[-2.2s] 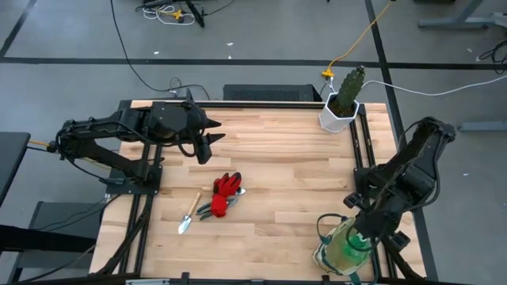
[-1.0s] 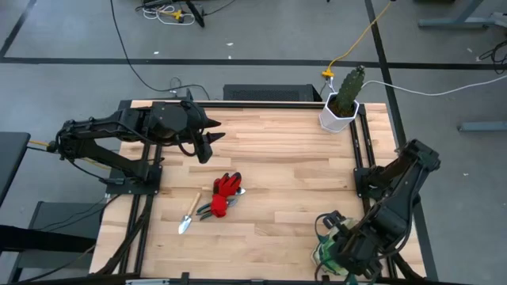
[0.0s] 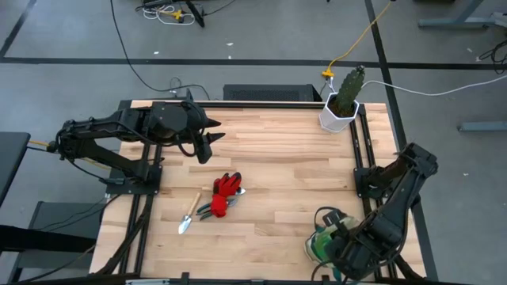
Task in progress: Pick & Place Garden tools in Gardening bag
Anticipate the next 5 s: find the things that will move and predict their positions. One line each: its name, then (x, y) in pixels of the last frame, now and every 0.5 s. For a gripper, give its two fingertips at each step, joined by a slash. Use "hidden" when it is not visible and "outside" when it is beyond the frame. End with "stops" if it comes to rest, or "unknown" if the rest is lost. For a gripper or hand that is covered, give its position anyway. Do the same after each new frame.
robot's right gripper: (337, 247)/(335, 243) (335, 247)/(333, 244) (338, 257)/(334, 251) (338, 262)/(331, 249) (334, 244)/(329, 231) (324, 230)/(320, 216) (316, 207)/(313, 195) (314, 175)/(312, 162) (306, 158)/(305, 146) (291, 162)/(290, 150) (287, 164)/(287, 153)

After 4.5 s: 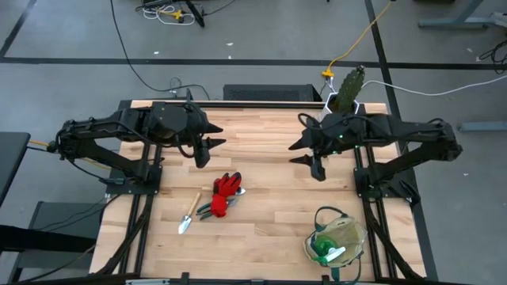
robot's left gripper: (223, 131)/(226, 141) (223, 131)/(225, 141) (222, 132)/(225, 142) (211, 143)/(214, 152) (204, 152)/(205, 162) (198, 168)/(199, 176) (193, 181)/(194, 189) (192, 187)/(194, 195) (192, 194)/(193, 203) (192, 201)/(185, 208) (195, 201)/(186, 205)
robot's right gripper: (291, 162)/(290, 150) (287, 164)/(287, 153) (297, 161)/(296, 150) (298, 160)/(297, 149) (296, 151)/(296, 140) (295, 150)/(296, 139) (291, 151)/(292, 140) stops

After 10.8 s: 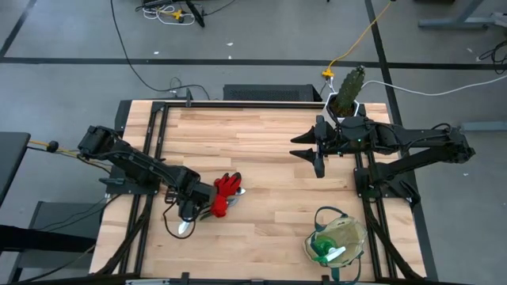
wooden-handled trowel: (189, 214) (189, 214) (189, 215) (189, 215) (189, 215) (191, 216) (196, 217) (211, 208) (232, 194) (246, 183) (256, 174)
robot's left gripper: (200, 205)/(191, 205) (200, 201)/(190, 201) (198, 201)/(189, 200) (196, 201)/(191, 201) (195, 201)/(192, 201) (199, 202)/(195, 202) (199, 201)/(195, 201) (210, 199)/(206, 199) (228, 181)/(225, 182) (251, 159)/(247, 161) (263, 149)/(261, 150)

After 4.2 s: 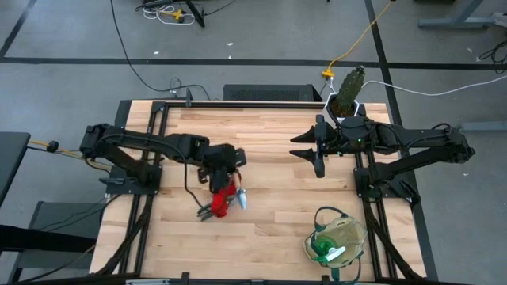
wooden-handled trowel: (240, 188) (250, 180) (260, 171) (266, 165) (267, 165) stops
robot's left gripper: (238, 171)/(234, 173) (257, 152)/(255, 154) (265, 148)/(262, 150) stops
robot's right gripper: (291, 152)/(291, 141) (290, 154)/(291, 144) (288, 153)/(290, 148) (273, 158)/(276, 155) (269, 156)/(274, 154) (264, 157)/(270, 154) (260, 157)/(266, 154) stops

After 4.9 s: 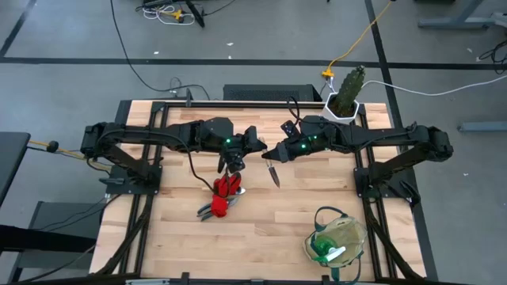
wooden-handled trowel: (270, 165) (271, 164) (272, 164) (274, 162) (275, 158) (285, 150) (297, 141) (309, 132) (325, 120) (339, 118) (356, 121)
robot's left gripper: (267, 147)/(264, 149) (268, 147)/(264, 150) (263, 144)/(259, 148) (251, 139)/(248, 143) (249, 135)/(246, 141) (251, 129)/(250, 136) (249, 126)/(249, 134) (240, 121)/(241, 129) (214, 109)/(216, 117) (205, 101)/(207, 110) (204, 100)/(207, 109)
robot's right gripper: (263, 156)/(264, 156) (262, 156)/(263, 155) (262, 158)/(263, 157) (262, 158)/(263, 158) (265, 155)/(266, 154) (278, 144)/(278, 142) (288, 136)/(287, 132) (298, 130)/(298, 125) (317, 119)/(317, 114) (332, 118)/(333, 113) (349, 122)/(349, 118)

